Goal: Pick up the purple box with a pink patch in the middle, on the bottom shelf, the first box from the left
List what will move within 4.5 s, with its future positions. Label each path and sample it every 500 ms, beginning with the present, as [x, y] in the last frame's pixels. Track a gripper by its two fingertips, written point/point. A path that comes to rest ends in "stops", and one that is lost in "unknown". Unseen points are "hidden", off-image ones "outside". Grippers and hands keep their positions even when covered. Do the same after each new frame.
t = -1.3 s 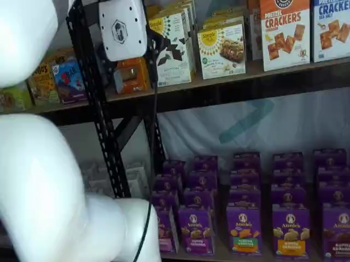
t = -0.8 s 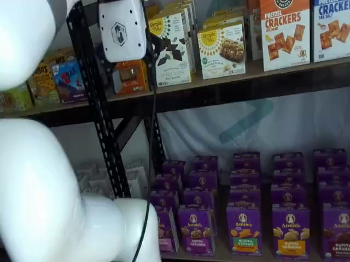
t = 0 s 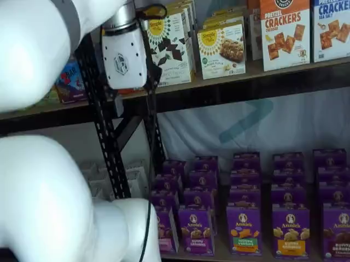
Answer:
gripper: [121, 112]/[151, 111] [128, 131]/[155, 129] [132, 155]/[159, 154] [139, 185]/[164, 184] [143, 210]/[167, 209] [146, 220]/[169, 220] [148, 226]/[170, 227] [152, 226]/[173, 227] [152, 222]/[173, 222] [151, 219]/[171, 219]

